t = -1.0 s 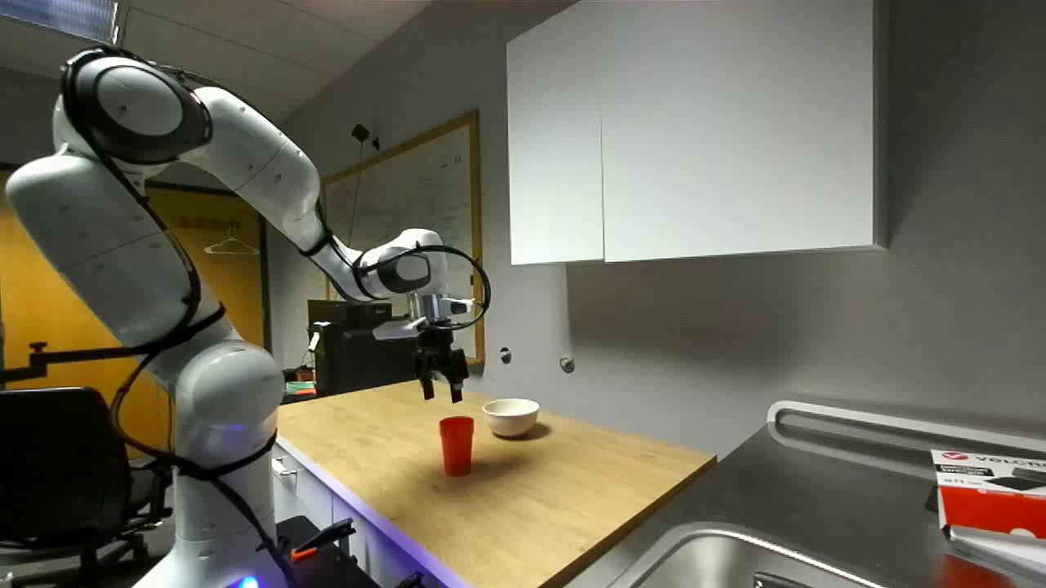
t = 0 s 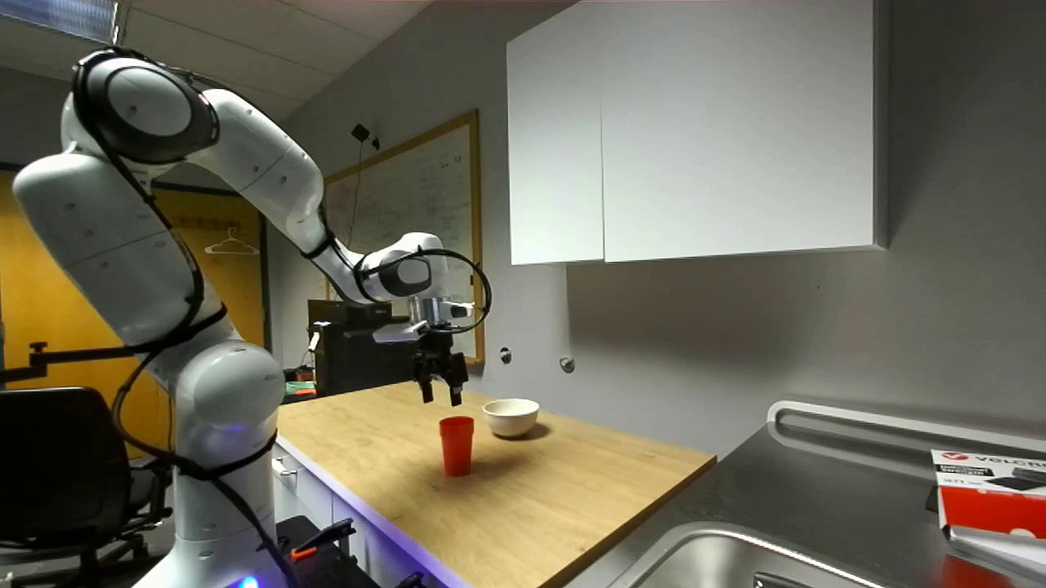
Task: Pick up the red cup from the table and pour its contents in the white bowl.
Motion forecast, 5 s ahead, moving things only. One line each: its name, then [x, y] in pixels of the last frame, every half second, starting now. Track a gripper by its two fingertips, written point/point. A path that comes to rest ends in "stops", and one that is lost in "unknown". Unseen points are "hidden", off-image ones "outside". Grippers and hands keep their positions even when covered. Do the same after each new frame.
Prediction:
red cup: [456, 444] [456, 444] [454, 443] [450, 446] [447, 439] [444, 403] [448, 372] [464, 366] [481, 361] [490, 370] [487, 376]
gripper: [457, 404]/[430, 402] [458, 422]/[429, 419] [455, 444]/[426, 440] [445, 455]/[434, 453] [443, 453]/[442, 453] [438, 414]/[437, 415] [435, 368]/[433, 368] [456, 359]/[455, 359] [469, 362]/[468, 362] [477, 368]/[476, 367] [476, 381]/[475, 379]

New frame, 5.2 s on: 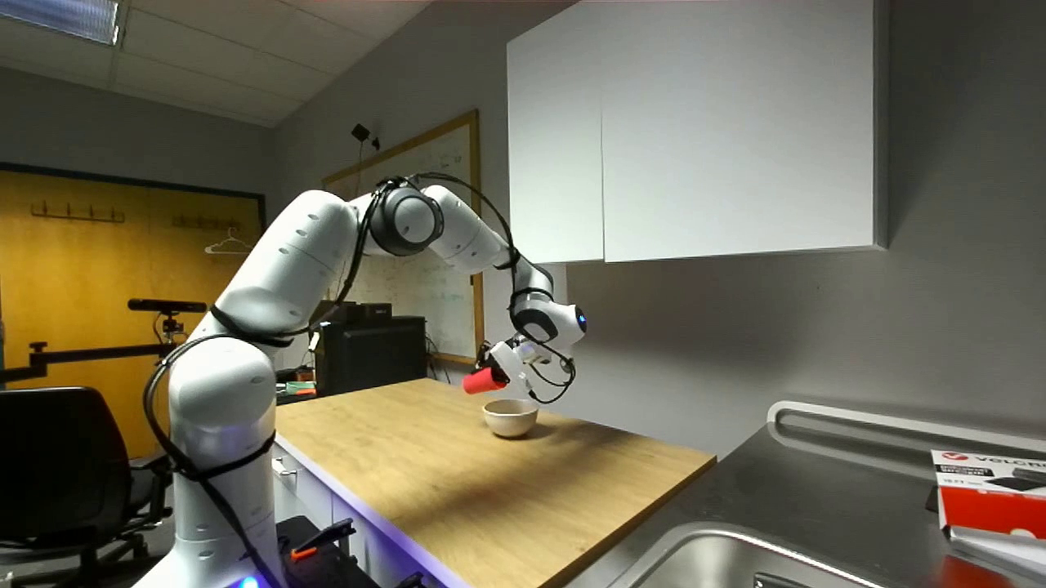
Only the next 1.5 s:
gripper: [473, 376]/[472, 375] [473, 365]/[473, 364] [483, 361]/[483, 360] [489, 351]/[489, 349]

